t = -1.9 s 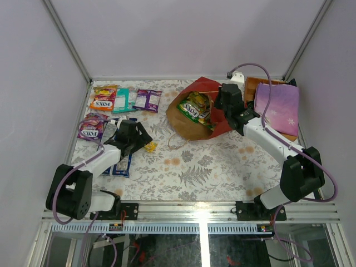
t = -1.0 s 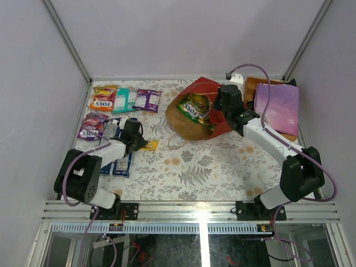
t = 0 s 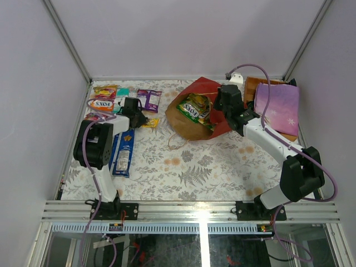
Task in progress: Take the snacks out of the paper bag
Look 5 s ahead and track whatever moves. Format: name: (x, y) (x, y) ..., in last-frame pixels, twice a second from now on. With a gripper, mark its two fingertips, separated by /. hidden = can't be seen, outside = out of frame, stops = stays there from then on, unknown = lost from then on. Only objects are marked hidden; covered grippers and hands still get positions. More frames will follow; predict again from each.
green-yellow Fox's candy packet: (202, 114) (202, 114) (202, 114) (202, 114) (202, 114) hidden hidden hidden (186, 124) (182, 134) (202, 152)
robot's left gripper: (146, 121)/(146, 121) (142, 115)/(154, 106) (165, 124)/(181, 122) (171, 129)/(185, 125) (189, 131)/(203, 129) (189, 122)/(204, 118) (194, 123)/(206, 117) (200, 121)/(200, 121) (182, 122)/(182, 122) (175, 127)/(175, 127) (199, 149)/(199, 149)

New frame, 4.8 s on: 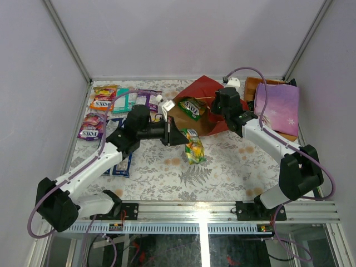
green-yellow Fox's candy packet: (194, 146) (221, 164) (232, 172) (230, 171) (230, 172) (237, 168) (246, 162) (254, 151) stops
green-yellow Fox's candy packet: (193, 108) (193, 108) (193, 108) (193, 108) (193, 108) (192, 107) (191, 106) (191, 109) (191, 111) (190, 112) (189, 119)
robot's left gripper: (192, 142)/(192, 142) (218, 160)/(218, 160) (225, 161)/(229, 165) (204, 158)/(218, 165) (208, 166)/(219, 173) (230, 166)/(230, 166) (237, 155)/(237, 155) (243, 140)/(243, 140) (246, 131)/(246, 131) (237, 134)/(253, 132) (213, 125)/(229, 136)
robot's right gripper: (213, 103)/(213, 103) (213, 102)/(213, 102) (215, 102)/(215, 102) (215, 102)/(215, 102) (215, 102)/(215, 102) (215, 102)/(215, 102) (221, 99)/(221, 99) (214, 94)/(214, 94) (210, 99)/(210, 99) (210, 99)/(210, 99) (213, 95)/(213, 95)

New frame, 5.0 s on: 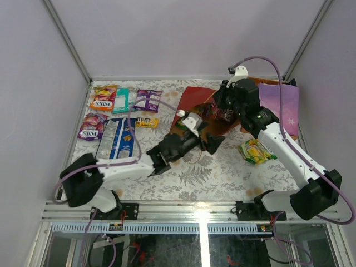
robot's left gripper: (210, 124)/(225, 135) (176, 122)/(193, 123) (170, 126)/(185, 121) (169, 129)/(183, 123) (172, 118)/(183, 111) (172, 126)/(181, 117) (189, 125)/(193, 119) (195, 116)/(199, 108) (196, 113)/(196, 113) (182, 113)/(182, 113) (169, 141)/(178, 137)
robot's right gripper: (213, 95)/(213, 95) (212, 96)/(212, 96) (199, 104)/(199, 104) (192, 109)/(192, 109) (194, 104)/(194, 104) (193, 104)/(193, 104) (193, 104)/(193, 104) (194, 104)/(194, 104) (194, 103)/(194, 103) (197, 102)/(197, 102) (197, 103)/(197, 103)

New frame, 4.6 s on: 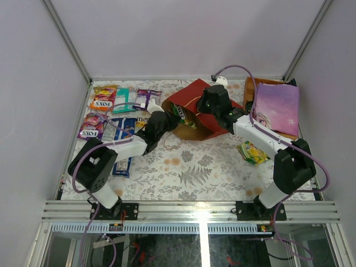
green-yellow Fox's candy packet: (184, 115) (183, 119) (182, 122) (181, 125) (181, 125) (181, 125) (170, 122) (160, 128) (155, 145) stops
robot's left gripper: (180, 117)/(180, 117) (166, 144)/(178, 138) (164, 139)/(175, 132) (164, 131)/(174, 125) (164, 133)/(174, 127) (164, 129)/(172, 124) (173, 125)/(173, 125) (153, 123)/(153, 123) (139, 144)/(152, 135) (182, 129)/(192, 128) (202, 114)/(214, 115)

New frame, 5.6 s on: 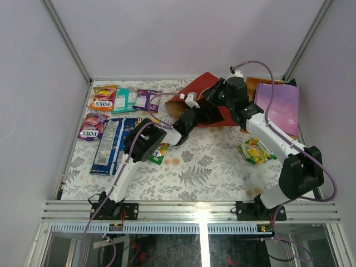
red paper bag: (204, 102) (203, 105) (201, 109) (202, 108) (204, 102) (205, 99) (201, 104) stops
purple Fox's candy packet: hidden hidden hidden hidden hidden hidden hidden (201, 117) (197, 135) (193, 153) (193, 166)
robot's left gripper: (207, 108)/(220, 107) (205, 118)/(219, 118) (212, 108)/(226, 109) (211, 112)/(225, 110) (208, 106)/(219, 98) (219, 100)/(224, 94) (205, 105)/(205, 105) (193, 110)/(193, 110) (183, 105)/(183, 105) (181, 132)/(181, 132) (201, 167)/(201, 167)

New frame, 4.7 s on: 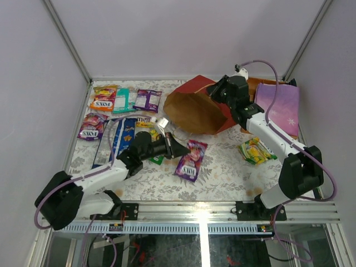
red paper bag: (202, 106) (202, 106) (202, 106) (202, 103) (200, 100) (199, 97) (205, 96) (212, 94) (220, 92) (220, 92) (216, 91)
purple Fox's candy packet: (191, 160) (195, 170) (198, 179) stops
robot's left gripper: (192, 151)/(192, 151) (200, 168)/(201, 168) (182, 143)/(194, 143) (144, 120)/(157, 114) (133, 122)/(145, 113) (133, 119)/(144, 110) (133, 119)/(145, 110) (145, 120)/(156, 111) (171, 108)/(183, 101) (188, 116)/(201, 112) (189, 108)/(200, 102)
robot's right gripper: (208, 88)/(208, 88) (210, 92)/(210, 92) (209, 87)/(209, 87) (204, 57)/(204, 57) (193, 51)/(193, 51) (204, 70)/(204, 70) (217, 61)/(217, 61) (239, 76)/(239, 76) (237, 60)/(249, 70) (266, 86)/(275, 99) (241, 93)/(246, 106)

